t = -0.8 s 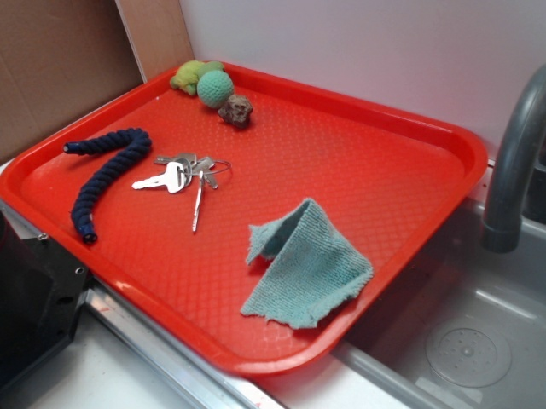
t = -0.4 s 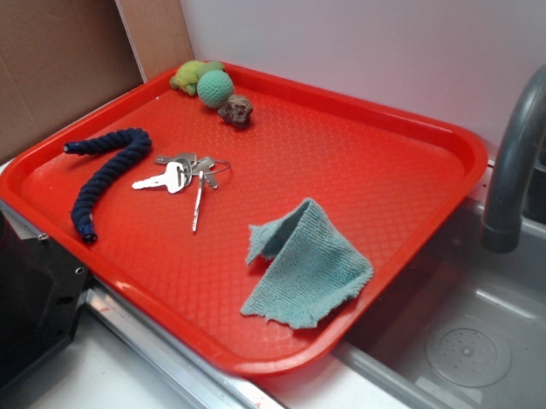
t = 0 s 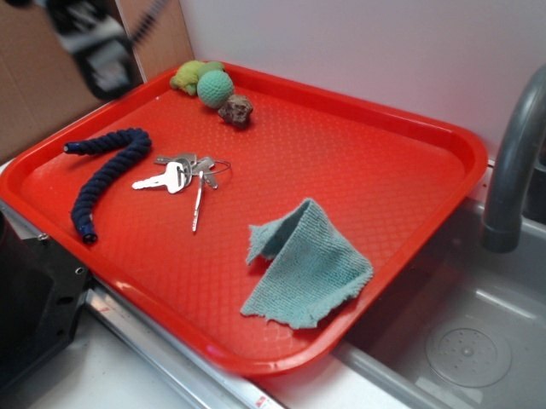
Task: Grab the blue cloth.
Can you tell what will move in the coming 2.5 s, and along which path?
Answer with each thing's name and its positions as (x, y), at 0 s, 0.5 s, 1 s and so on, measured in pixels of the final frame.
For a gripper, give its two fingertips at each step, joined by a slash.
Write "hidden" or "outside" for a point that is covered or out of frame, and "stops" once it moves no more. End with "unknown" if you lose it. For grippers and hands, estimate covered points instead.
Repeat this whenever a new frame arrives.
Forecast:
light blue cloth: (307, 268) (307, 269) (307, 270) (305, 270) (293, 265) (215, 160)
robot's right gripper: (98, 64)/(119, 100) (273, 173)/(281, 233) (305, 226)/(313, 284) (311, 241)/(316, 270) (294, 237)/(297, 253) (159, 90)/(168, 96)

